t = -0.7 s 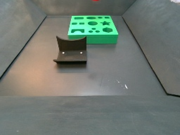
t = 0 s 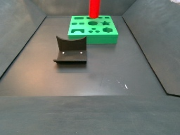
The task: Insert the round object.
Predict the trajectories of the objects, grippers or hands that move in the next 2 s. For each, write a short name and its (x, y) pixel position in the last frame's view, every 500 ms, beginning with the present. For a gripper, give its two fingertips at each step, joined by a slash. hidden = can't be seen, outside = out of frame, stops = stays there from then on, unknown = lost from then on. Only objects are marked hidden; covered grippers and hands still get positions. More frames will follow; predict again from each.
red cylinder peg: (94, 9) (93, 12) (93, 13) (94, 13) (96, 13)
green block with shaped holes: (93, 30) (93, 30) (93, 30) (94, 30) (97, 31)
robot gripper: outside outside (87, 0)/(100, 0) (88, 2)/(101, 2) (90, 5)/(103, 5)

